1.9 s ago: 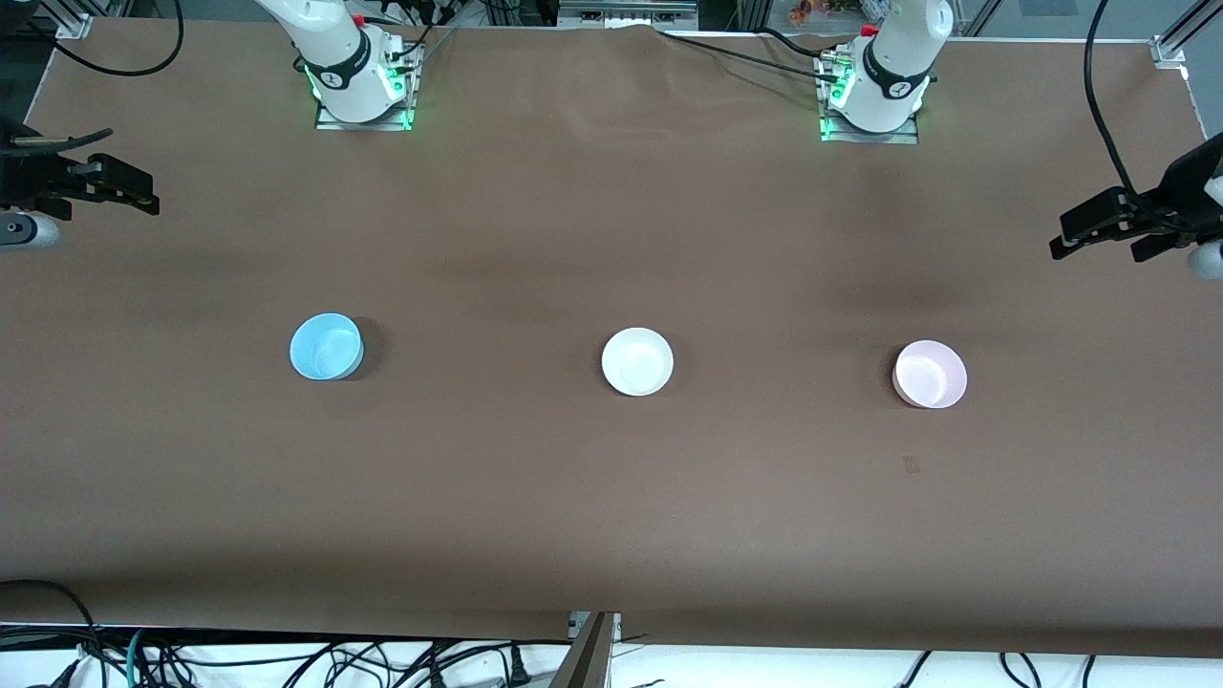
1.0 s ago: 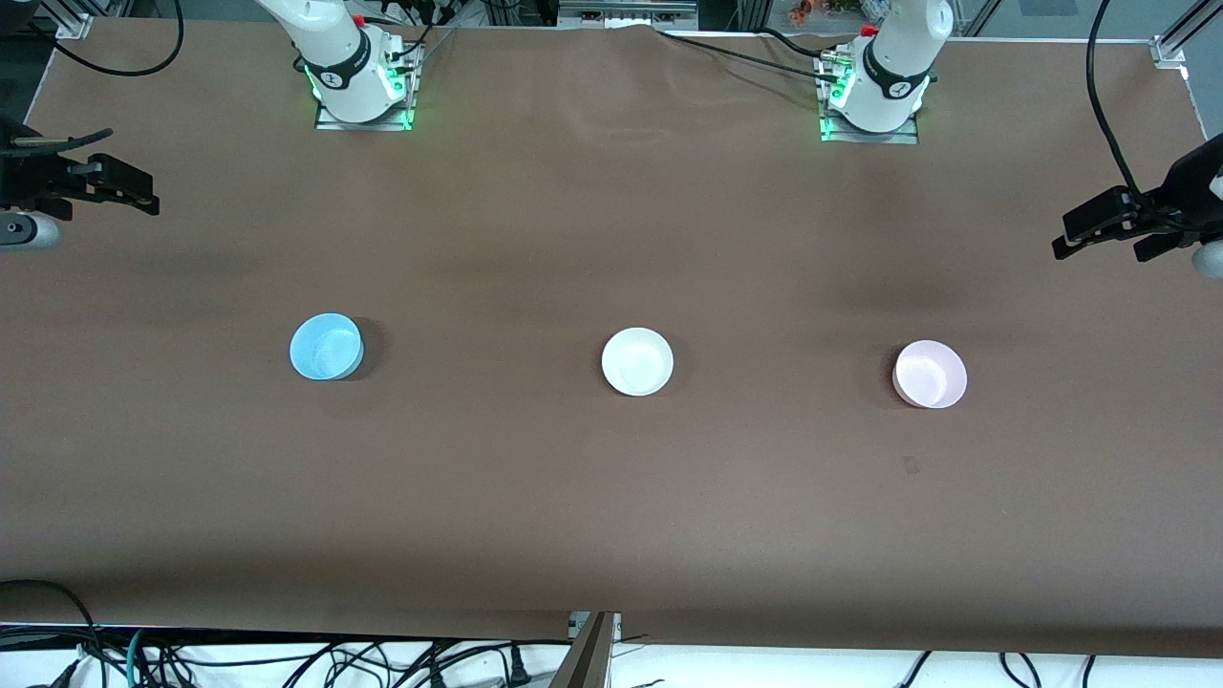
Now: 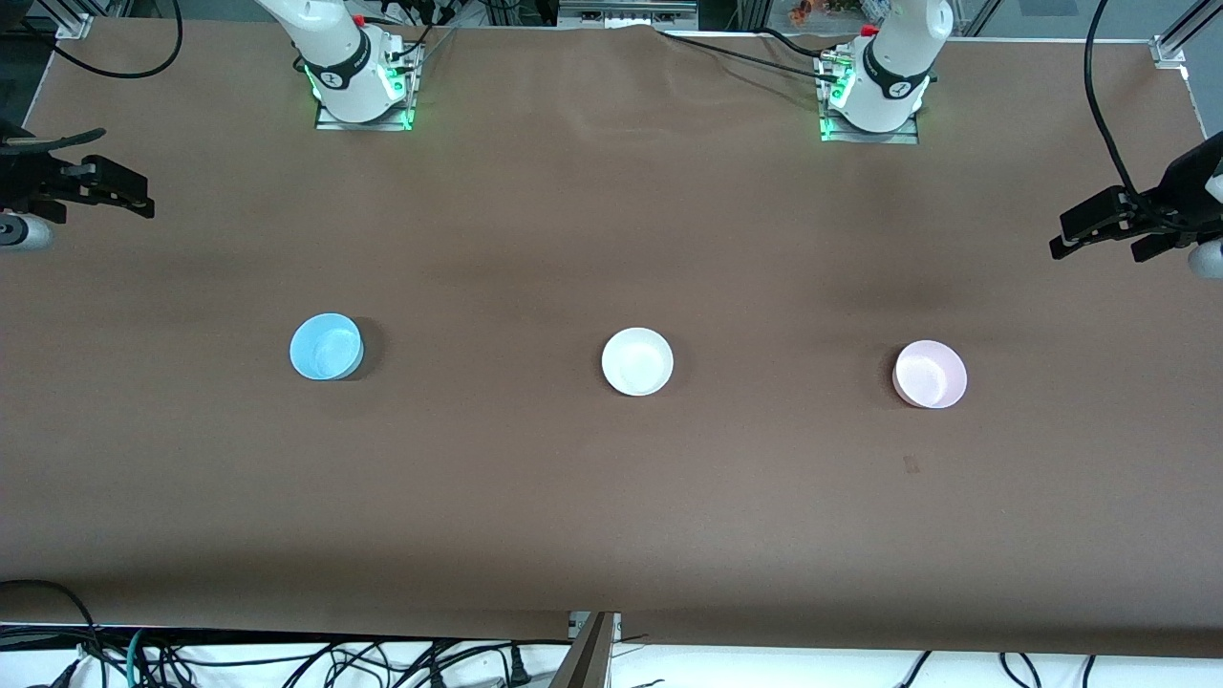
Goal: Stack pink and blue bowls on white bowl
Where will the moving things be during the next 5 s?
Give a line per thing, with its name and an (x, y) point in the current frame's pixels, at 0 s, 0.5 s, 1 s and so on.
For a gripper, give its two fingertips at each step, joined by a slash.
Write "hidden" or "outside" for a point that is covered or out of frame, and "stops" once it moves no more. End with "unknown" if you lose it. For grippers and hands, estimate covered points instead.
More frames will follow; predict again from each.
robot's left gripper: (1055, 251)/(1130, 253) (1052, 252)/(1127, 254) (1043, 253)/(1117, 256) (1035, 261)/(1107, 264) (1025, 265)/(1097, 268) (1025, 266)/(1096, 269) (1022, 295)/(1093, 298) (1021, 298)/(1092, 299) (1034, 300)/(1109, 299) (1012, 300)/(1089, 302) (1000, 346)/(1070, 346)
robot's right gripper: (67, 215)/(147, 210) (63, 223)/(144, 218) (62, 224)/(143, 219) (60, 224)/(142, 219) (58, 225)/(139, 221) (57, 225)/(139, 221) (57, 225)/(139, 221) (68, 233)/(147, 229) (86, 249)/(161, 246) (80, 256)/(153, 253) (97, 279)/(164, 277)

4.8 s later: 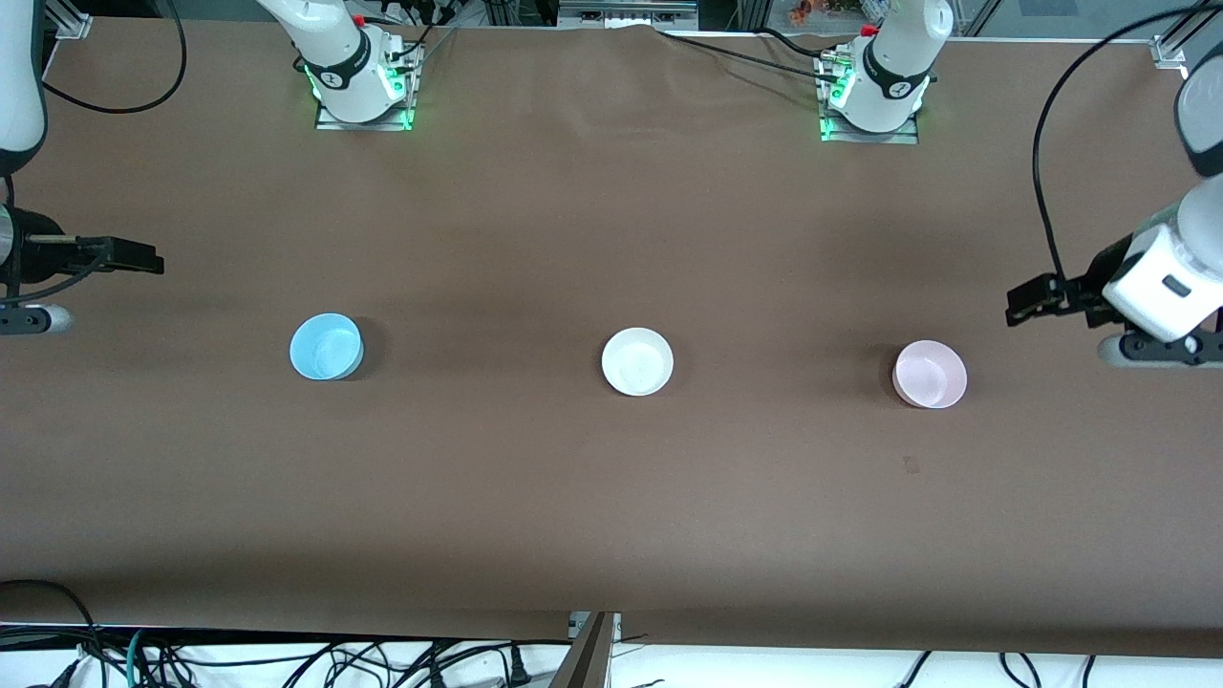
robot's left gripper: (1010, 321)/(1083, 321) (1001, 375)/(1066, 373) (990, 394)/(1052, 391) (977, 407)/(1037, 404) (954, 415)/(1011, 411) (946, 416)/(1001, 413) (939, 416)/(993, 413) (936, 408)/(990, 406) (947, 403)/(1000, 403) (956, 398)/(1009, 398) (968, 394)/(1021, 395)
robot's right gripper: (90, 270)/(159, 267) (122, 295)/(184, 294) (178, 336)/(231, 336) (221, 356)/(269, 358) (255, 368)/(301, 368) (269, 359)/(314, 357) (274, 356)/(318, 354) (274, 356)/(318, 354) (286, 356)/(314, 355) (296, 354)/(311, 354) (301, 357)/(303, 357)

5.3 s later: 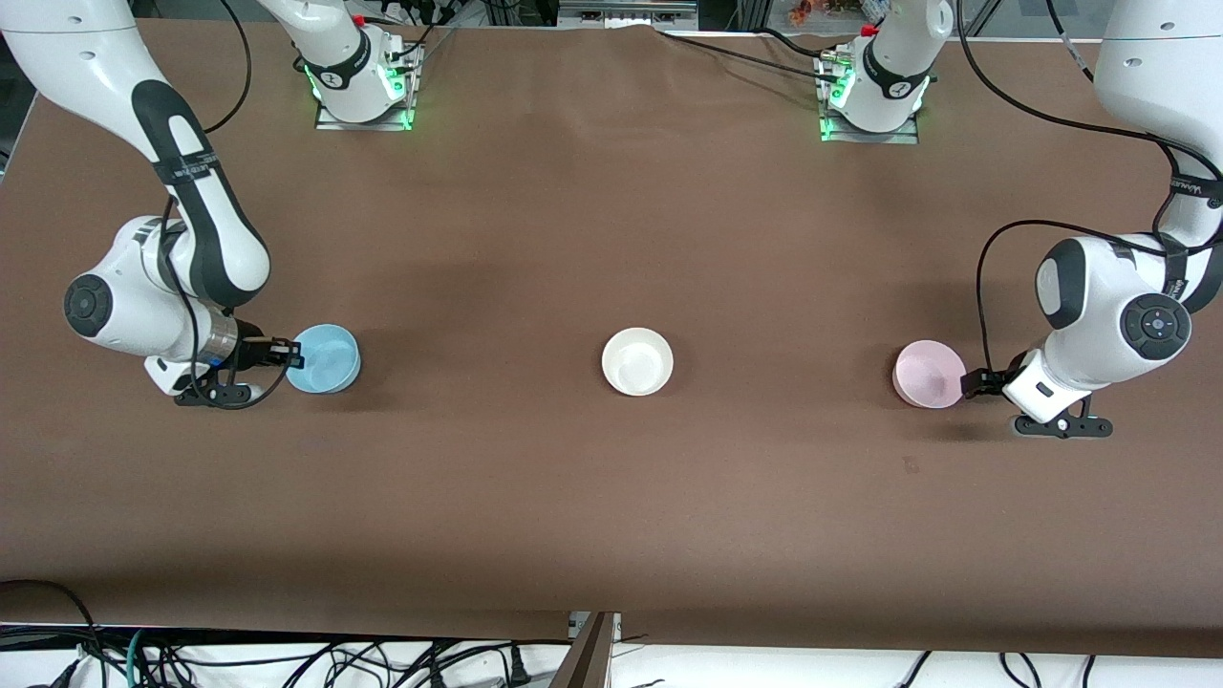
blue bowl: (323, 357) (317, 357) (349, 360) (369, 361) (374, 361) (380, 359) (382, 359) (383, 359) (385, 359) (395, 361) (404, 363)
pink bowl: (929, 375) (929, 375) (929, 375) (929, 375) (929, 375) (922, 370) (883, 377) (844, 385) (803, 391) (751, 377) (698, 364)
robot's left gripper: (968, 393)/(1021, 395) (957, 382)/(1007, 383) (946, 371)/(992, 373) (945, 370)/(982, 372) (952, 370)/(972, 372) (954, 372)/(956, 372) (944, 381)/(945, 381) (914, 398)/(915, 397) (828, 382)/(830, 382) (733, 346)/(734, 346) (684, 338)/(685, 338)
robot's right gripper: (299, 364)/(300, 364) (295, 365)/(296, 365) (323, 367)/(324, 367) (344, 367)/(345, 367) (350, 367)/(351, 367) stops

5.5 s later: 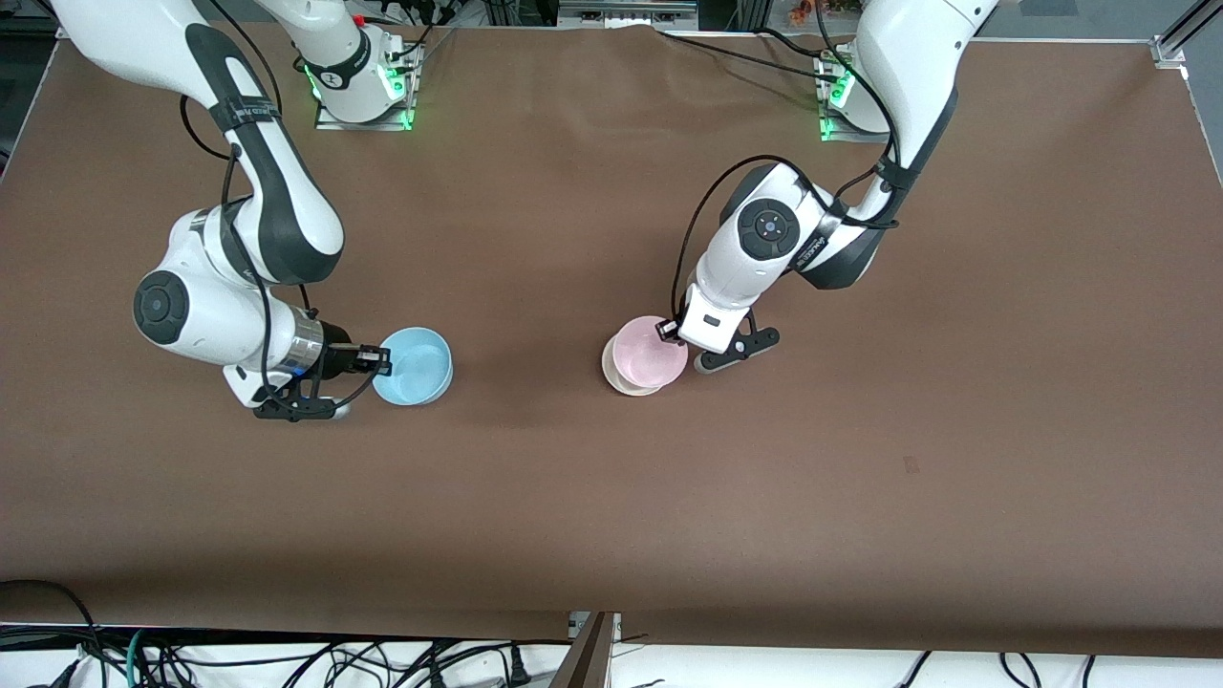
blue bowl: (413, 365) (427, 365) (444, 365) (466, 366) (507, 365) (574, 359) (619, 350) (629, 349) stops
robot's left gripper: (678, 339)/(679, 338) (664, 334)/(665, 334) (661, 336)/(663, 335) (662, 341)/(666, 340) (659, 366)/(675, 359) (802, 392)/(820, 382) (992, 368)/(1012, 359) (1033, 264)/(1058, 260) (1003, 237)/(1050, 239) (970, 226)/(1053, 236) (970, 236)/(1052, 245)
robot's right gripper: (385, 370)/(386, 370) (401, 369)/(402, 369) (418, 369)/(419, 369) (438, 369)/(439, 369) (472, 367)/(473, 367) (552, 355)/(553, 356) (601, 345)/(601, 345) (605, 342)/(606, 342) (606, 343)/(607, 344) (591, 341)/(622, 350) (489, 371)/(543, 377)

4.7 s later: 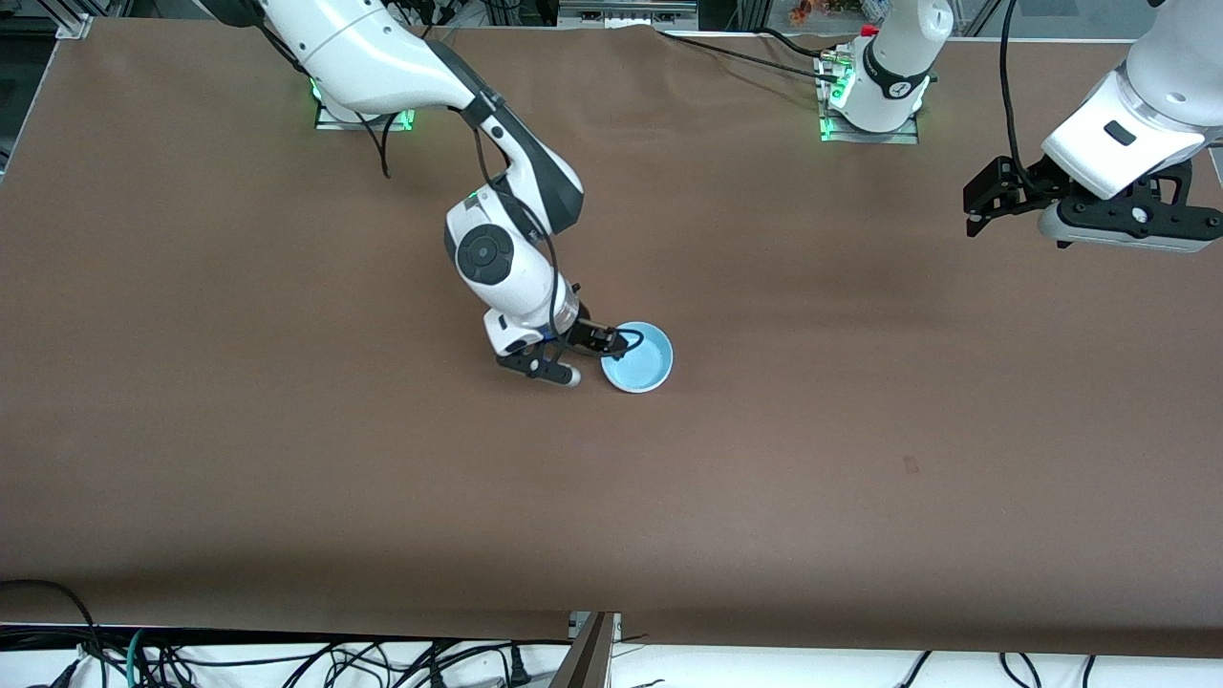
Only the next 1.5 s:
robot's right gripper: (572, 345)/(615, 356) (435, 382)/(491, 382) (307, 371)/(368, 364) (178, 301)/(249, 300)

